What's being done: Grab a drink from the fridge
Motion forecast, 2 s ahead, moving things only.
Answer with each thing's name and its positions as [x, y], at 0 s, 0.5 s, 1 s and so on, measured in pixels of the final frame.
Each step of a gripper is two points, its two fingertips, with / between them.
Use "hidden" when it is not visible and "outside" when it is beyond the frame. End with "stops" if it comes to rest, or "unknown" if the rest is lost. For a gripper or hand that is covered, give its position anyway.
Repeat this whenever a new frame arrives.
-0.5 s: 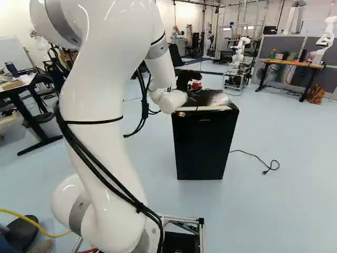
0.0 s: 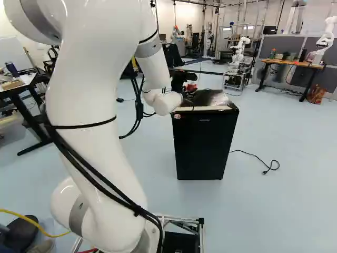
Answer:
red soda can: [191, 92] [180, 98] [170, 103] [162, 111] [157, 118]
black two-finger gripper: [186, 92]/[196, 92] [175, 97]/[186, 98] [165, 103]/[177, 103] [156, 111]/[169, 111] [152, 118]/[164, 118]

